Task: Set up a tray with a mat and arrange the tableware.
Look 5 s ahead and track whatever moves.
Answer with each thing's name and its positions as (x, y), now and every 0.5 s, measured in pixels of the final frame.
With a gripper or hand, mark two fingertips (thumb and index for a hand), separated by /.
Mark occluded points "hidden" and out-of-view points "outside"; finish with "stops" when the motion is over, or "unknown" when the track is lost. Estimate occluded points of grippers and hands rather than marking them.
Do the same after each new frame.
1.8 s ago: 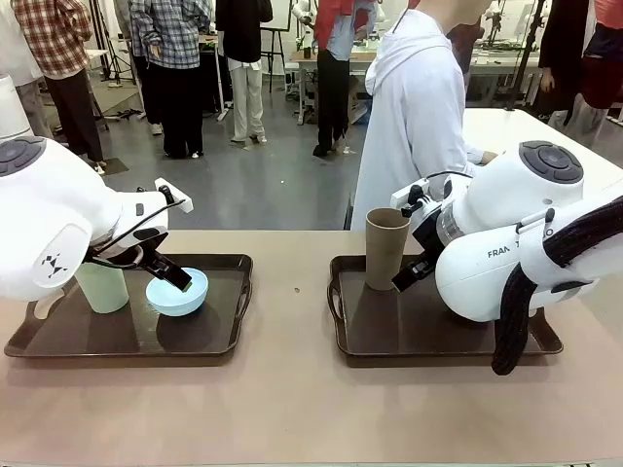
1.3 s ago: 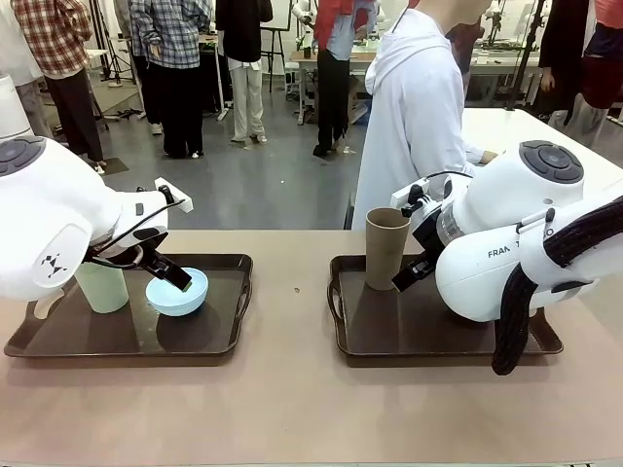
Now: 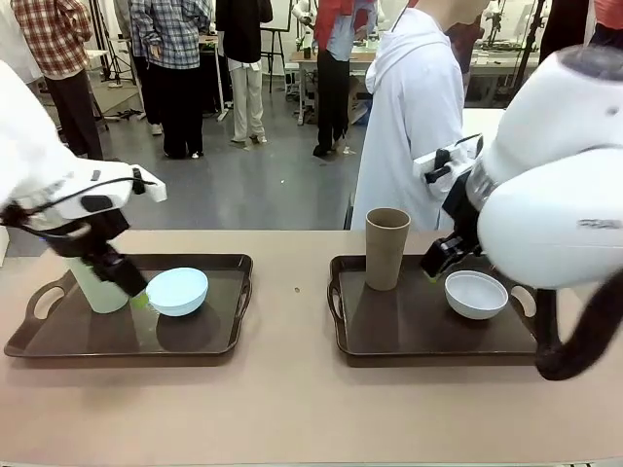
teal cloth mat: hidden hidden hidden (491, 154) (483, 158) (466, 164) (427, 178) (393, 189) (406, 201) (425, 212) (424, 213)
hand on the left: outside outside outside (498, 156)/(496, 161) (486, 156)/(483, 164) (458, 160)/(455, 171) (407, 170)/(401, 182) (368, 177)/(358, 186) (379, 184)/(366, 195) (398, 197)/(382, 204) (397, 197)/(381, 205)
hand on the right: outside outside outside (484, 136)/(494, 139) (478, 139)/(488, 143) (467, 146)/(474, 149) (439, 159)/(446, 160) (421, 172)/(431, 176) (440, 183)/(452, 189) (460, 197)/(473, 207) (460, 198)/(473, 208)
robot's left gripper: (146, 299)/(115, 275) (95, 314)/(62, 291) (96, 305)/(67, 286) (55, 256)/(46, 270) outside outside stops
robot's right gripper: (470, 253)/(429, 276) (518, 267)/(468, 292) (537, 266)/(484, 281) outside/(589, 223) outside outside outside/(621, 228) stops

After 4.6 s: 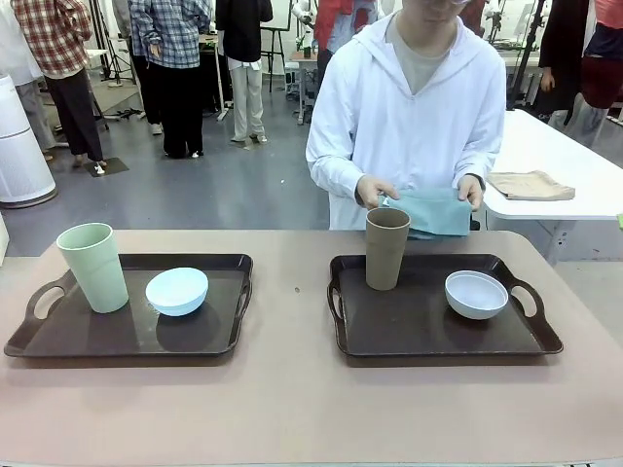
teal cloth mat: (426, 213) (424, 213) (414, 211) (395, 204) (387, 199) (392, 195) (389, 185) (388, 174) (390, 179) (399, 188) (406, 192)
hand on the left: (398, 197)/(383, 204) (396, 197)/(381, 205) (386, 195)/(371, 203) (369, 189)/(355, 198) (363, 181)/(350, 190) (369, 170)/(357, 180) (376, 154)/(369, 163) (391, 144)/(388, 154) (398, 156)/(388, 164) (396, 160)/(389, 172) (396, 155)/(396, 172)
hand on the right: (461, 198)/(474, 208) (460, 198)/(472, 208) (450, 195)/(462, 204) (430, 187)/(442, 197) (423, 183)/(434, 193) (430, 184)/(438, 195) (426, 184)/(431, 198) (404, 184)/(410, 195) (405, 171)/(406, 180) (408, 161)/(410, 174) (402, 161)/(409, 174)
robot's left gripper: outside outside outside outside outside (111, 174)/(91, 198) (208, 182)/(183, 180) (253, 205)/(228, 194) (247, 201)/(222, 191) (285, 201)/(272, 188) (322, 211)/(317, 195)
robot's right gripper: outside/(621, 225) outside/(621, 225) outside/(621, 225) outside/(621, 225) outside/(611, 227) (606, 253)/(559, 219) (574, 283)/(517, 262) (562, 281)/(506, 263) (561, 282)/(505, 264) (535, 285)/(481, 269) (533, 284)/(480, 270)

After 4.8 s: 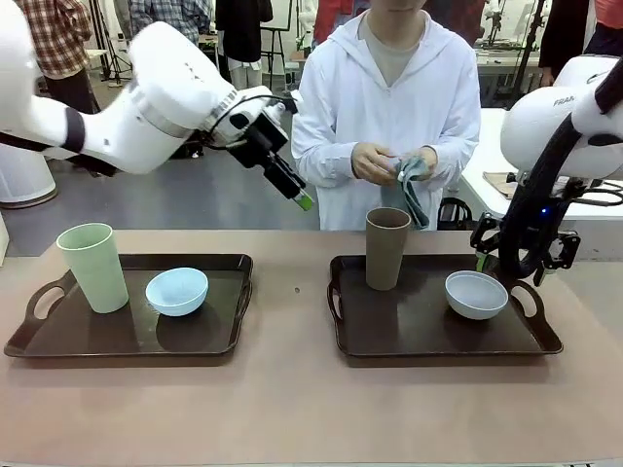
teal cloth mat: (408, 192) (402, 192) (397, 192) (396, 190) (403, 186) (408, 183) (405, 182) (401, 181) (398, 180) (395, 176) (389, 178)
hand on the left: (395, 155)/(396, 172) (397, 156)/(395, 172) (399, 158)/(395, 172) (388, 157)/(382, 170) (357, 154)/(353, 164) (336, 151)/(334, 157) (355, 147)/(357, 148) (374, 142)/(380, 139) (392, 137)/(397, 136) (399, 132)/(390, 150) (380, 136)/(374, 151)
hand on the right: (403, 161)/(410, 175) (401, 161)/(408, 173) (399, 161)/(407, 171) (415, 160)/(422, 169) (456, 159)/(464, 166) (485, 157)/(491, 162) (459, 151)/(463, 157) (434, 144)/(434, 151) (414, 139)/(412, 147) (411, 139)/(411, 148) (407, 141)/(409, 150)
robot's left gripper: (309, 206)/(302, 190) (336, 217)/(332, 200) (336, 217)/(333, 199) (345, 234)/(351, 211) (353, 249)/(359, 225) (365, 249)/(368, 227) (379, 256)/(382, 235) (382, 267)/(387, 247) (383, 274)/(388, 259) stops
robot's right gripper: (535, 284)/(481, 270) (532, 284)/(479, 271) (532, 284)/(479, 270) (528, 290)/(477, 279) (527, 294)/(477, 284) (521, 295)/(474, 284) (517, 299)/(471, 288) (515, 296)/(469, 285) (511, 296)/(468, 286) (501, 297)/(474, 291) (491, 295)/(487, 294)

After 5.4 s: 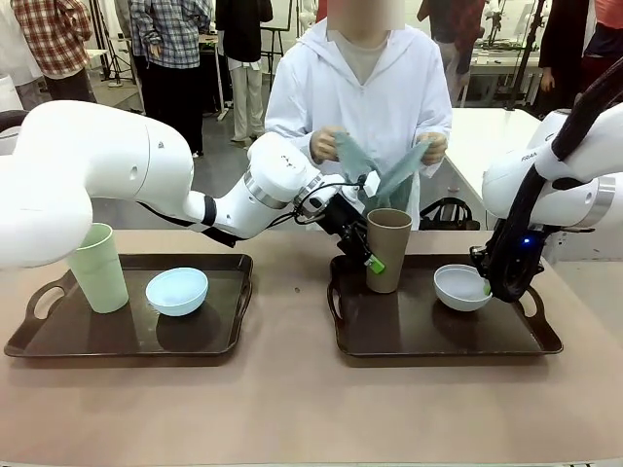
tall brown cup: (387, 250) (390, 212) (393, 173) (397, 161) (396, 163) (396, 162) (396, 161) (396, 161) (396, 161) (396, 162) (396, 171)
white bowl: (464, 288) (494, 269) (524, 249) (542, 228) (542, 227) (542, 227) (542, 227) (542, 227) (542, 227) (542, 227) (535, 232)
teal cloth mat: (383, 183) (390, 173) (398, 163) (415, 204) (426, 266) (441, 325) stops
hand on the left: (346, 132)/(338, 144) (321, 129)/(319, 139) (296, 126)/(301, 133) (330, 171)/(335, 186) (336, 247)/(339, 268) (338, 313)/(326, 336) (327, 249)/(319, 264) (334, 244)/(327, 256) (331, 227)/(322, 233) outside outside
hand on the right: (420, 138)/(427, 147) (457, 115)/(458, 124) (494, 91)/(489, 101) (512, 164)/(511, 176) (528, 251)/(539, 269) (574, 297)/(596, 327) (490, 245)/(505, 263) (487, 239)/(494, 246) (430, 225)/(436, 231) outside outside
robot's left gripper: (387, 266)/(387, 265) (382, 234)/(382, 219) (387, 196)/(382, 178) (394, 183)/(386, 166) (393, 188)/(385, 171) (393, 188)/(385, 170) (393, 187)/(385, 170) (393, 187)/(385, 170) (393, 187)/(385, 170) (393, 187)/(385, 170) (393, 192)/(385, 176)
robot's right gripper: (490, 294)/(489, 293) (508, 280)/(506, 280) (565, 251)/(562, 251) (579, 237)/(576, 236) (582, 233)/(578, 233) (582, 233)/(578, 233) (582, 233)/(578, 233) (582, 233)/(578, 233) (582, 233)/(578, 233) (582, 233)/(578, 233) (578, 238)/(575, 238)

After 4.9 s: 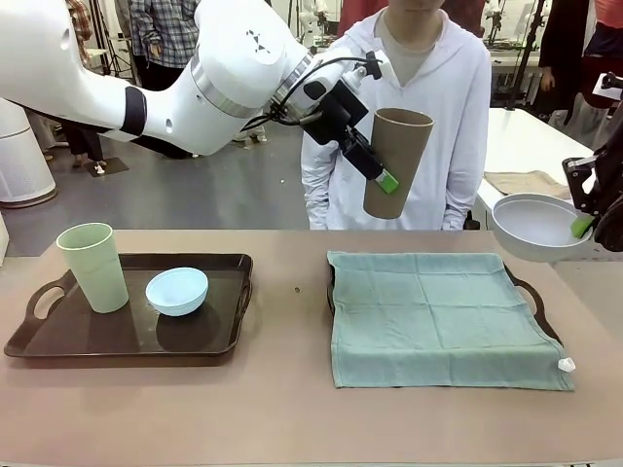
tall brown cup: (396, 162) (393, 203) (389, 233) (391, 233) (388, 249) (390, 257) (390, 262) stops
white bowl: (542, 228) (506, 250) (486, 261) (488, 261) (474, 278) (466, 291) (462, 297) stops
beige cloth mat: (529, 186) (529, 186) (529, 186) (529, 186) (529, 186) (529, 186) (529, 186) hidden hidden hidden (508, 165)
hand on the left: outside outside outside outside outside (433, 221)/(432, 229) (465, 205)/(460, 214) outside outside outside (512, 157)/(508, 162)
hand on the right: outside outside outside outside (425, 216)/(432, 221) (446, 190)/(455, 193) (473, 167)/(484, 165) (484, 164)/(494, 162) outside outside (503, 151)/(516, 155)
robot's left gripper: (393, 189)/(385, 172) (391, 227)/(386, 208) (387, 255)/(384, 236) (387, 257)/(385, 239) (379, 273)/(382, 250) (387, 283)/(390, 260) (387, 286)/(389, 264) (383, 290)/(385, 266) (369, 282)/(367, 262) (322, 261)/(316, 242) (265, 225)/(231, 213)
robot's right gripper: (581, 235)/(578, 234) (540, 259)/(538, 258) (518, 268)/(516, 268) (519, 270)/(517, 270) (502, 285)/(499, 284) (492, 298)/(490, 298) (489, 303)/(487, 302) (506, 300)/(475, 294) (524, 287)/(480, 278) (543, 284)/(492, 277) (542, 258)/(488, 256)

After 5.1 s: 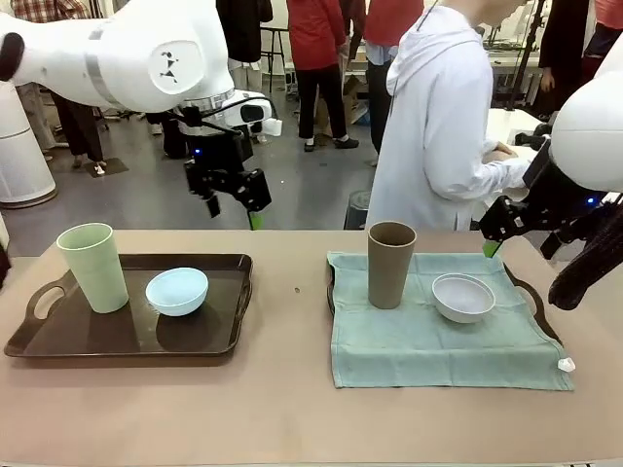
beige cloth mat: (508, 165) (498, 163) (484, 168) (447, 177) (377, 175) (309, 173) (240, 167) (200, 181) (178, 197) (160, 203) (168, 201)
hand on the left: (512, 157)/(508, 162) (499, 158)/(499, 167) (474, 162)/(473, 173) (424, 163)/(420, 174) (353, 160)/(348, 170) (291, 155)/(287, 161) (234, 147)/(239, 146) (191, 158)/(199, 156) (165, 174)/(171, 170) (133, 183)/(128, 185) (131, 187)/(124, 191)
hand on the right: (503, 151)/(516, 155) (490, 146)/(499, 148) (482, 150)/(490, 151) (451, 158)/(461, 160) (386, 157)/(398, 161) (324, 157)/(334, 165) (262, 157)/(263, 168) (223, 170)/(220, 185) (204, 189)/(208, 201) (191, 191)/(201, 204) (202, 186)/(212, 197)
robot's left gripper: (256, 227)/(218, 216) (236, 227)/(191, 216) (240, 231)/(195, 221) (240, 230)/(196, 220) (154, 201)/(110, 205) (35, 198)/outside outside outside outside stops
robot's right gripper: (543, 255)/(488, 253) (547, 254)/(490, 251) (547, 254)/(490, 251) (547, 254)/(490, 251) (606, 257)/(545, 241) outside/(612, 233) outside outside outside stops

